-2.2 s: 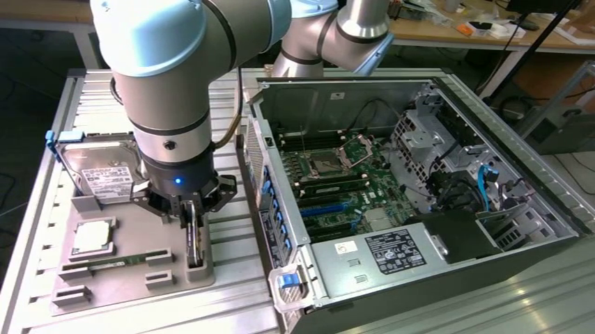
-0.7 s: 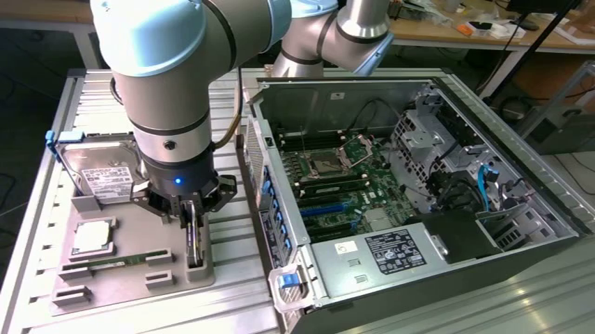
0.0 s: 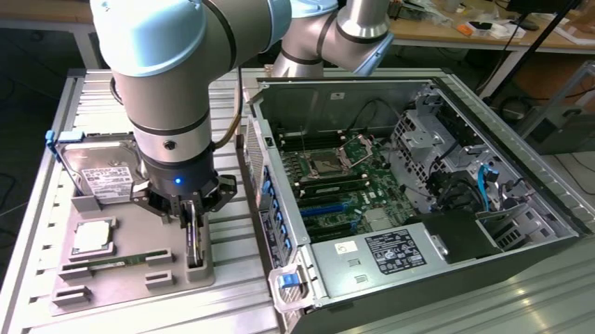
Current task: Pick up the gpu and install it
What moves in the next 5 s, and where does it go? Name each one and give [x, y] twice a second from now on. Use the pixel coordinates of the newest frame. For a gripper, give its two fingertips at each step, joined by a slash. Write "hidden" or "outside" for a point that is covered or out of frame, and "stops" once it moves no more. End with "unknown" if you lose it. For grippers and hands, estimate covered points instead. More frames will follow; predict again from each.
graphics card: [194, 235] [194, 234] [193, 230] [192, 226] [192, 225] stops
gripper: [199, 221]/[187, 222] [199, 220]/[187, 222] [198, 217]/[186, 219] [198, 213]/[185, 214] [198, 212]/[185, 213] [198, 212]/[185, 213] stops

